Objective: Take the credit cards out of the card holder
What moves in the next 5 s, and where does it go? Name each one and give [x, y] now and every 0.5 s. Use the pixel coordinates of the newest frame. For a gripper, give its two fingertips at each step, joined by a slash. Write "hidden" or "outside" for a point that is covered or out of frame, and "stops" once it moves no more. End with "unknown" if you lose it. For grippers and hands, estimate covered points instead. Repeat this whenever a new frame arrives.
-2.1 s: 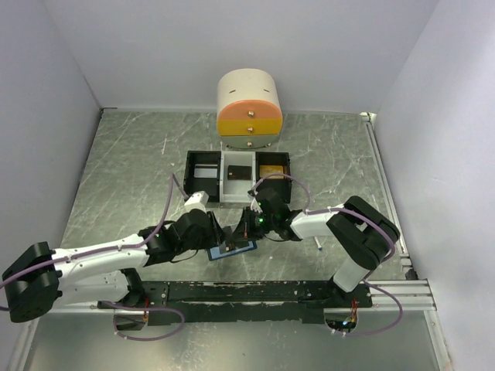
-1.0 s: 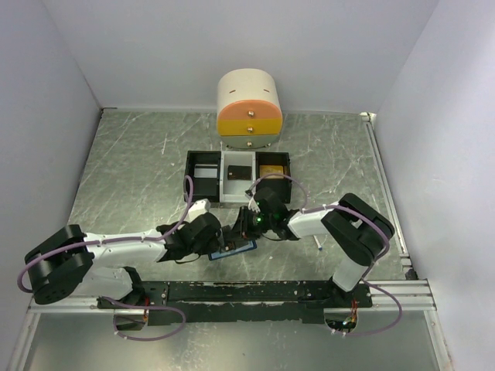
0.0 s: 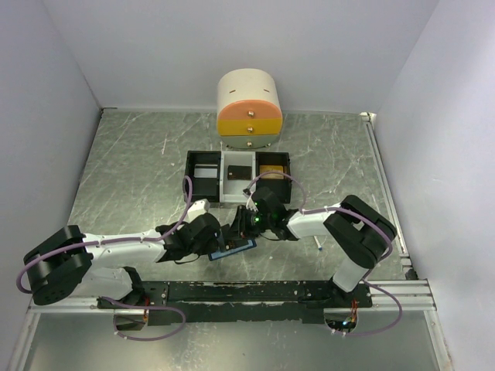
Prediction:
black credit card: [227, 237] [227, 236] [229, 227] [229, 231] [233, 206] [237, 183] hidden hidden hidden hidden hidden
robot's left gripper: [217, 245]/[219, 245] [217, 245]/[219, 245] [214, 245]/[217, 244] [211, 241]/[218, 240] [194, 221]/[217, 220] [161, 198]/[184, 194] [141, 191]/[166, 186] stops
robot's right gripper: [225, 237]/[228, 238] [225, 238]/[226, 238] [229, 228]/[230, 228] [229, 233]/[230, 233] [235, 207]/[236, 207] [239, 186]/[240, 185] [241, 180]/[242, 179] [241, 174]/[242, 173] stops

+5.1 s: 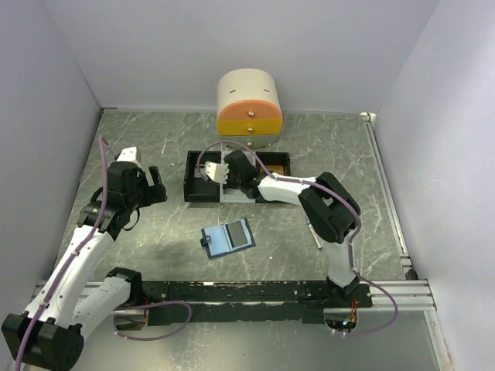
robot's left gripper: [139, 194]/[164, 189] [139, 195]/[164, 190] [140, 195]/[164, 191] [140, 196]/[165, 191] [140, 196]/[165, 191] [148, 194]/[173, 192] [181, 203]/[200, 205] [216, 235]/[230, 237] [218, 240]/[232, 237] [221, 241]/[235, 237] [221, 242]/[235, 239]
robot's right gripper: [239, 175]/[240, 174] [239, 171]/[239, 168] [238, 175]/[240, 164] [237, 180]/[240, 165] [232, 167]/[241, 151] [246, 159]/[263, 153] [244, 215]/[256, 212] [242, 229]/[250, 229] [239, 229]/[245, 229] stops

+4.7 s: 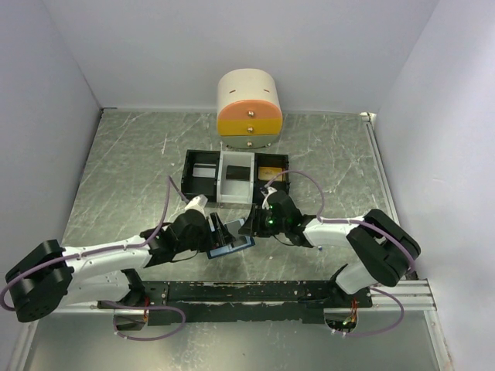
black credit card: [237, 233] [236, 233] [236, 233] [234, 233] [232, 234] [232, 233] [231, 234] [229, 235] stops
robot's left gripper: [220, 242]/[235, 239] [223, 241]/[235, 238] [224, 243]/[233, 240] [225, 241]/[232, 238] [227, 240]/[231, 238] [227, 237]/[228, 237] [227, 237]/[227, 237] [222, 239]/[222, 239] [222, 240]/[223, 239] [225, 241]/[229, 239] [227, 239]/[227, 239]
robot's right gripper: [239, 232]/[246, 232] [240, 232]/[246, 232] [238, 231]/[244, 232] [237, 232]/[241, 233] [236, 233]/[240, 233] [236, 233]/[240, 233] [236, 233]/[241, 233] [236, 232]/[241, 232] [230, 229]/[235, 228] [231, 233]/[235, 233] [231, 233]/[235, 233]

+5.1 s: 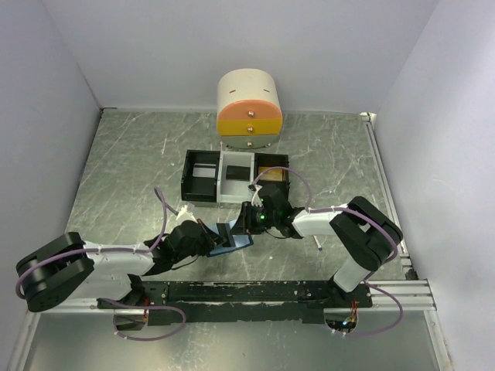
black credit card: [226, 235] [225, 236] [225, 235] [223, 235] [219, 235] [218, 235] [225, 230] [227, 230] [227, 226] stops
robot's left gripper: [226, 239]/[226, 239] [224, 240]/[224, 240] [224, 240]/[225, 240] [223, 239]/[223, 239] [216, 240]/[216, 240] [218, 240]/[218, 240] [224, 236]/[224, 236] [226, 236]/[226, 236] [227, 232]/[227, 232] stops
robot's right gripper: [231, 233]/[235, 233] [229, 236]/[234, 236] [227, 237]/[232, 237] [229, 235]/[234, 235] [224, 233]/[230, 232] [224, 237]/[230, 237] [231, 223]/[236, 223] [232, 222]/[233, 220] [232, 225]/[232, 223] stops

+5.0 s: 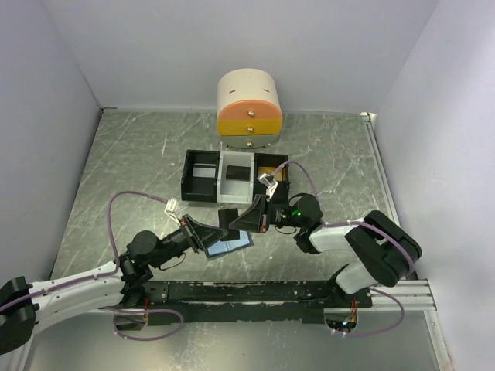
black credit card: [229, 224] [229, 225] [234, 210] [232, 209] [234, 197] hidden hidden hidden hidden hidden hidden
robot's left gripper: [228, 231]/[228, 231] [225, 233]/[228, 235] [200, 223]/[221, 225] [164, 203]/[190, 199] [128, 195]/[154, 186] stops
robot's right gripper: [229, 225]/[229, 225] [229, 225]/[229, 225] [234, 211]/[234, 210] [229, 213]/[230, 213] [236, 200]/[237, 199] [228, 179]/[229, 178] [238, 175]/[239, 173] [240, 167]/[240, 166] [240, 168]/[240, 167] [241, 166]/[241, 164] [243, 171]/[244, 168]

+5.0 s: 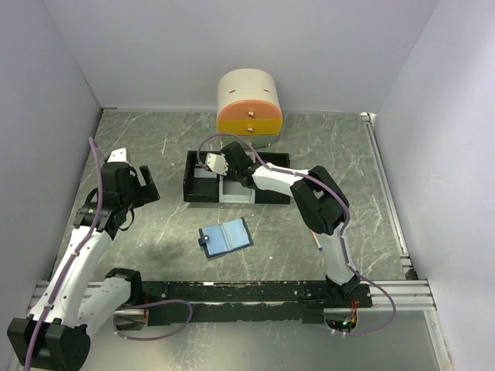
robot's left gripper: [129, 197]/[155, 189] [130, 197]/[155, 189] [130, 197]/[155, 190] [134, 196]/[159, 190] [165, 205]/[184, 202] [193, 234]/[208, 231] [200, 245]/[212, 243] [202, 250]/[208, 249] [209, 250]/[211, 250] stops
robot's right gripper: [243, 171]/[244, 168] [242, 176]/[245, 165] [240, 176]/[244, 164] [237, 166]/[249, 153] [246, 207]/[260, 203] [239, 230]/[249, 229] [237, 231]/[244, 231] [238, 233]/[244, 233] [235, 235]/[239, 235] [222, 235]/[227, 235] [215, 234]/[223, 233]

